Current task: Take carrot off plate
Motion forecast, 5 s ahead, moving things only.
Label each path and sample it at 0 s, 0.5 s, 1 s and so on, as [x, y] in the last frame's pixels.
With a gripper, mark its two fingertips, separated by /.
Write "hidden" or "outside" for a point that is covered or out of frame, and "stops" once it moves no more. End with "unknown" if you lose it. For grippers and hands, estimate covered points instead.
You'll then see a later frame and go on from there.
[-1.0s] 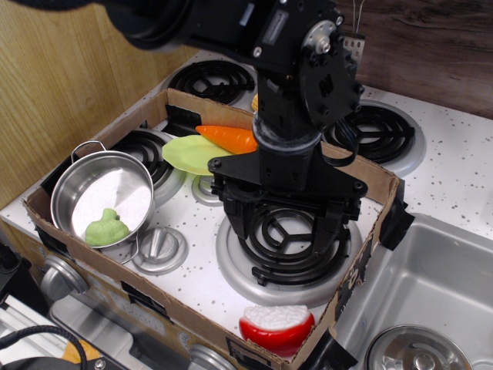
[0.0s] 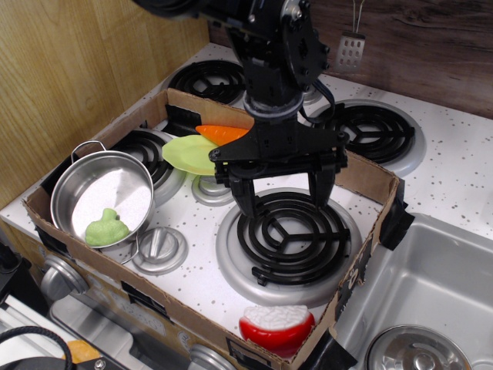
orange toy carrot: [240, 142] [240, 142] [239, 141] [239, 140] [238, 140] [237, 139] [235, 141] [234, 137] [231, 113] [235, 180] [274, 239]
black robot gripper: [250, 216]/[320, 207] [247, 193]/[304, 174] [246, 181]/[294, 156] [248, 185]/[294, 158] [251, 188]/[294, 161] [255, 190]/[293, 164] [270, 183]/[290, 170] [270, 184]/[289, 174] [277, 174]/[297, 163] [309, 215]/[315, 200] [373, 251]/[360, 234]

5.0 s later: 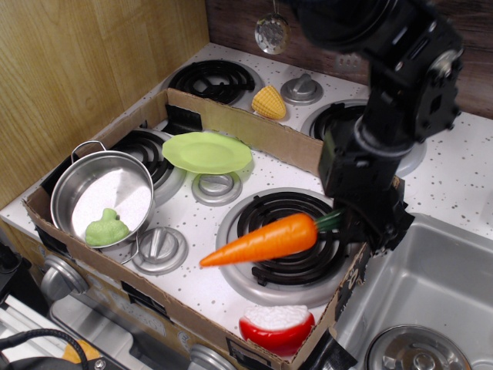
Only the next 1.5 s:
orange toy carrot: [274, 239] [240, 268] [197, 269] [196, 293]
black robot gripper: [373, 251]/[360, 234] [332, 279]/[321, 257] [296, 264]/[287, 224] [303, 248]/[291, 210]

